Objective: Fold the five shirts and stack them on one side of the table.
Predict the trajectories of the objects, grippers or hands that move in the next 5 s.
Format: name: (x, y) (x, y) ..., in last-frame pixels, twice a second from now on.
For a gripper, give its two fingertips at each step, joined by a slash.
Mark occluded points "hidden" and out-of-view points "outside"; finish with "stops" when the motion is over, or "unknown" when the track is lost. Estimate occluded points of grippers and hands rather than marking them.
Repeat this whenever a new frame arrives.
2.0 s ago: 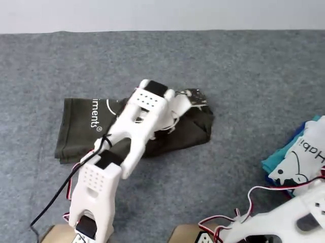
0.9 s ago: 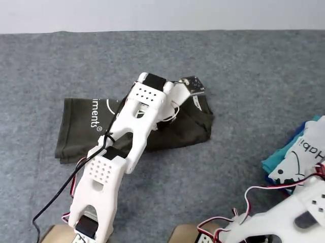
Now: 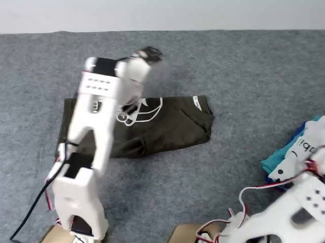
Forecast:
dark olive printed shirt: (133, 127) (133, 127) (133, 127) (133, 127) (133, 127) (133, 127) (133, 127) (133, 127) (134, 127) (136, 126) (146, 125)
left gripper: (129, 114)/(124, 113) (67, 121)/(62, 121) (28, 158)/(22, 159) (24, 159)/(19, 160) (28, 155)/(20, 156) (58, 139)/(46, 136) (73, 136)/(60, 137) (71, 140)/(60, 138) (78, 142)/(73, 140) (80, 129)/(75, 129) (103, 121)/(99, 121)
right gripper: outside (231, 139)/(237, 138) (199, 135)/(204, 133) (201, 134)/(205, 132) (204, 131)/(209, 129) (235, 133)/(240, 132) (276, 144)/(282, 144) stops

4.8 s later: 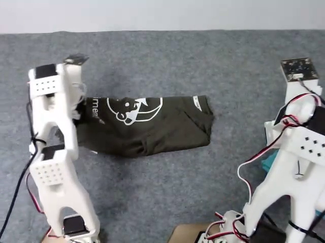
dark olive printed shirt: (138, 125) (158, 125) (166, 125) (171, 124) (173, 124) (172, 125) stops
left gripper: (81, 121)/(77, 121) (136, 121)/(132, 119) (162, 117)/(158, 116) (181, 113)/(178, 111) (193, 111)/(187, 107) (197, 102)/(187, 96) (119, 66)/(104, 66) (51, 101)/(40, 103) (10, 121)/(1, 126) outside outside
right gripper: (278, 144)/(284, 145) (278, 144)/(284, 145) (278, 144)/(284, 145) (278, 144)/(284, 145) (276, 146)/(282, 147) (275, 147)/(281, 147) (254, 140)/(261, 140) (202, 123)/(207, 122) (169, 119)/(174, 117) (180, 131)/(185, 129) (194, 134)/(198, 133)

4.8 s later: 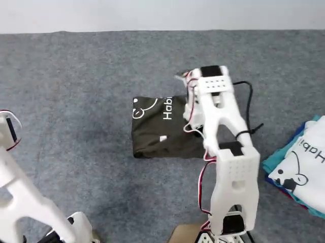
right gripper: (198, 133)/(203, 132) (188, 136)/(192, 134) (177, 139)/(182, 137) (201, 141)/(205, 139) (163, 145)/(167, 143) (143, 148)/(148, 145) (149, 142)/(154, 140) (164, 127)/(171, 125) (180, 112)/(187, 111) (193, 103)/(199, 102) (200, 101)/(205, 100)

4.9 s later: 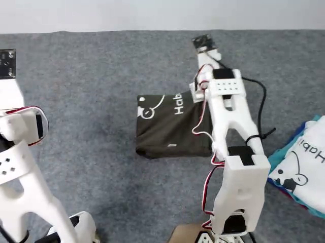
right gripper: (202, 99)/(206, 98) (194, 108)/(199, 106) (187, 116)/(192, 115) (177, 126)/(183, 124) (153, 139)/(158, 136) (141, 147)/(145, 144) (141, 133)/(145, 131) (142, 112)/(147, 109) (146, 100)/(151, 98) (177, 107)/(183, 106) (189, 117)/(198, 116)

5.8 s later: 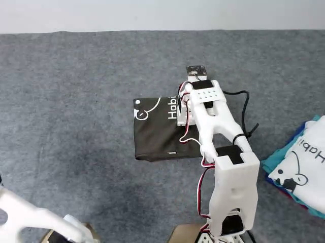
dark olive printed shirt: (174, 127) (175, 127) (185, 121) (204, 111) (205, 109) (205, 109) (205, 109) (205, 109) (207, 108) (216, 109) (246, 119)
left gripper: outside outside (7, 182)/(1, 184) (7, 182)/(1, 184) (7, 182)/(1, 184) (8, 182)/(2, 184) (13, 180)/(6, 183) (17, 179)/(9, 182) stops
right gripper: (189, 127)/(200, 125) (194, 126)/(201, 125) (205, 120)/(210, 118) (223, 107)/(228, 104) (230, 101)/(240, 99) (236, 93)/(249, 95) (221, 102)/(235, 108) (208, 110)/(223, 120) (210, 110)/(220, 117) (219, 112)/(223, 114) (249, 118)/(253, 121)

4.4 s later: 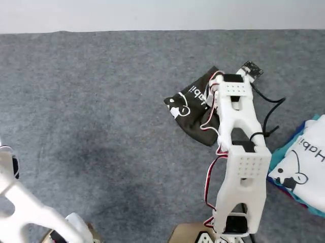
dark olive printed shirt: (210, 107) (240, 117) (270, 127) (300, 137) (307, 151) (308, 158) (307, 158) (307, 159) (306, 160) (305, 161) (305, 162)
right gripper: (213, 110)/(217, 113) (243, 117)/(247, 119) (273, 123)/(277, 126) (303, 130)/(307, 133) (318, 154)/(322, 157) (316, 167)/(320, 170) (314, 163)/(320, 168) (313, 159)/(320, 166) (312, 156)/(319, 163) (307, 155)/(314, 161) (291, 154)/(298, 158)

